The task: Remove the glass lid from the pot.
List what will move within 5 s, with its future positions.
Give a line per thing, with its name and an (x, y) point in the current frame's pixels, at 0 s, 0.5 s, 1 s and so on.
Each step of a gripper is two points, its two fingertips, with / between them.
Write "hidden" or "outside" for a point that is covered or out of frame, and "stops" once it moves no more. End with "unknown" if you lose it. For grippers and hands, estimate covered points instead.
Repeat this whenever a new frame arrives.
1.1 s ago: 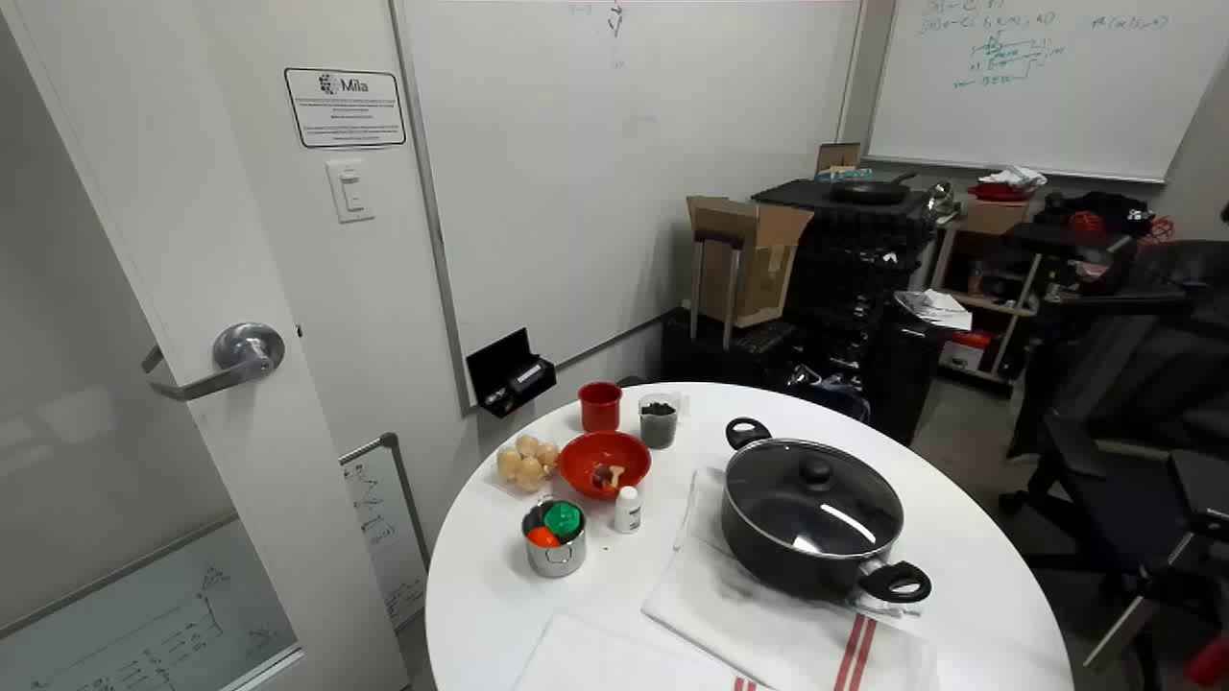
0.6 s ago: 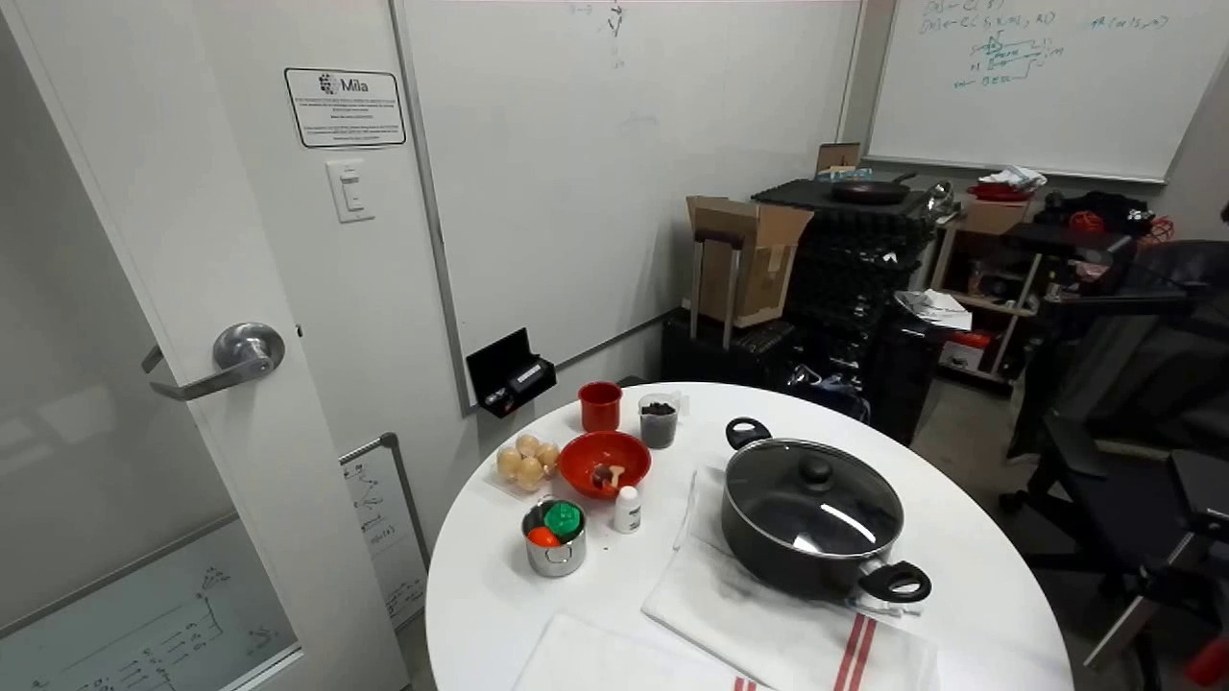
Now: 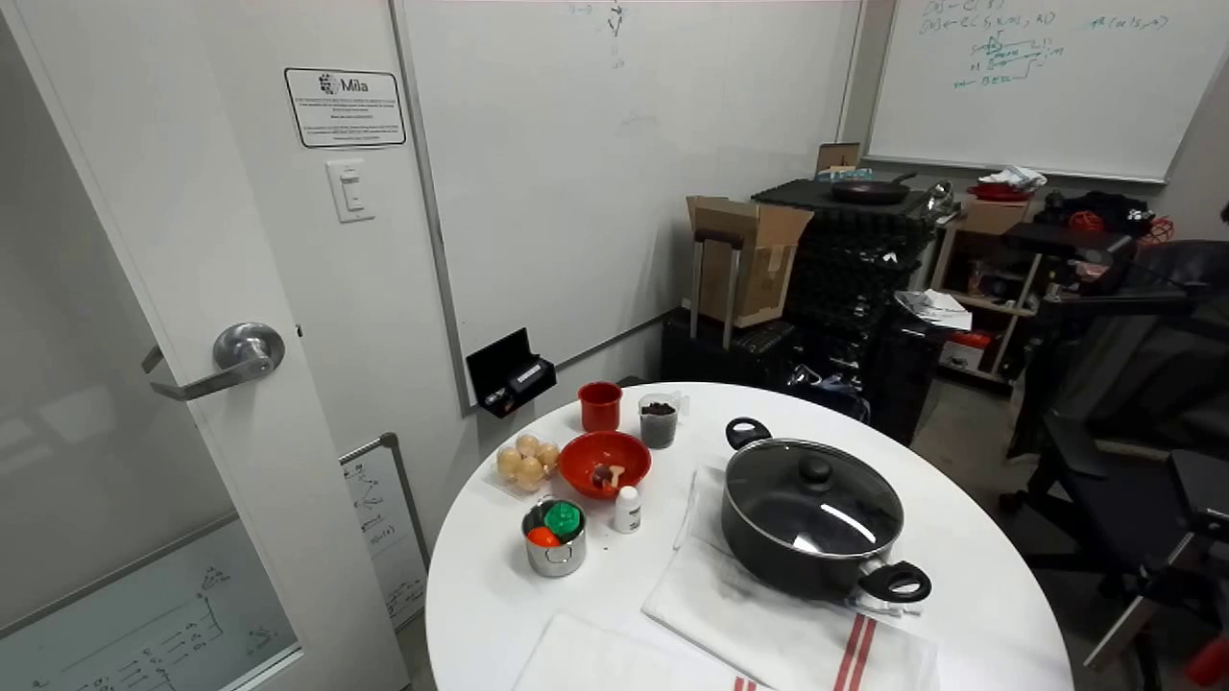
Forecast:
gripper: outside (1168, 215)/(1189, 257) (1031, 255)/(1025, 284) (941, 306)/(917, 335) (892, 354)/(858, 383) (868, 392)/(826, 415) (869, 424)/(823, 442) (854, 431)/(803, 444) (840, 448)/(788, 460) (847, 468)/(794, 481) (831, 475)/(800, 481)

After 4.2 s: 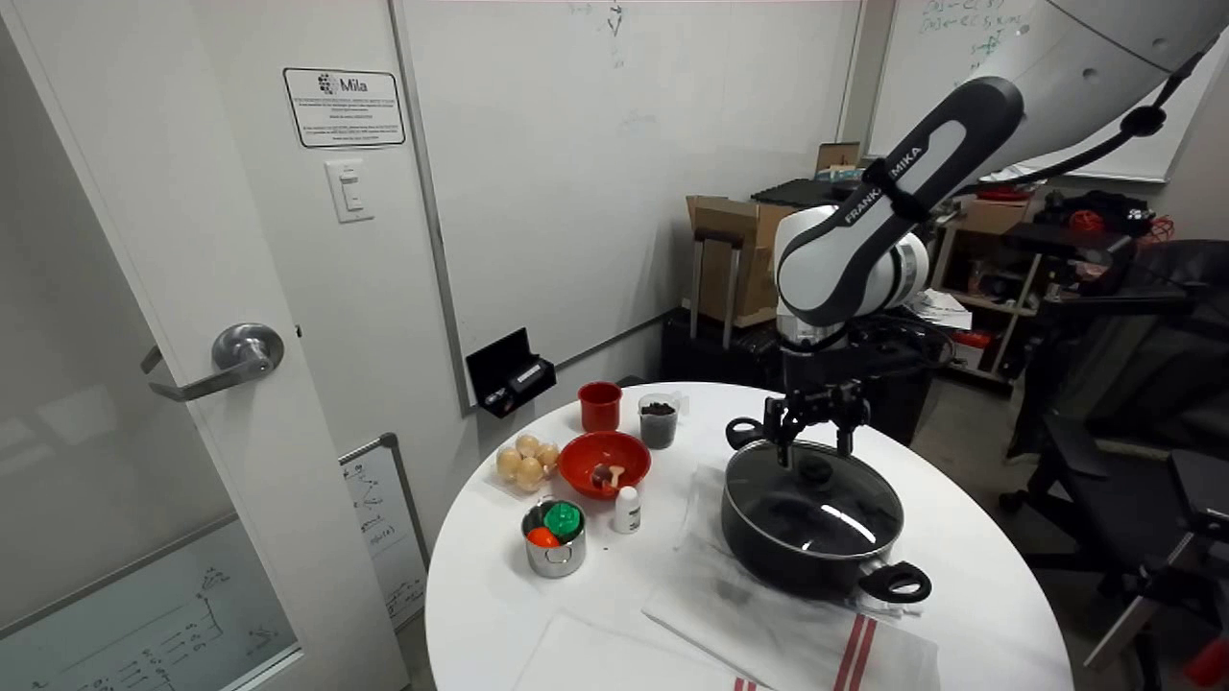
glass lid with black knob: (814, 497) (813, 497) (811, 497) (808, 493) (797, 475) (786, 457) (760, 461) (732, 492) (714, 539) (699, 589) (684, 638)
gripper: (843, 457)/(790, 469) (845, 473)/(797, 484) (829, 473)/(800, 479) (829, 473)/(800, 479) (830, 458)/(801, 464) (813, 430)/(785, 437) (782, 421)/(757, 437) (750, 438)/(729, 465) (710, 489)/(692, 525) (694, 554)/(679, 592) (692, 596)/(680, 635)

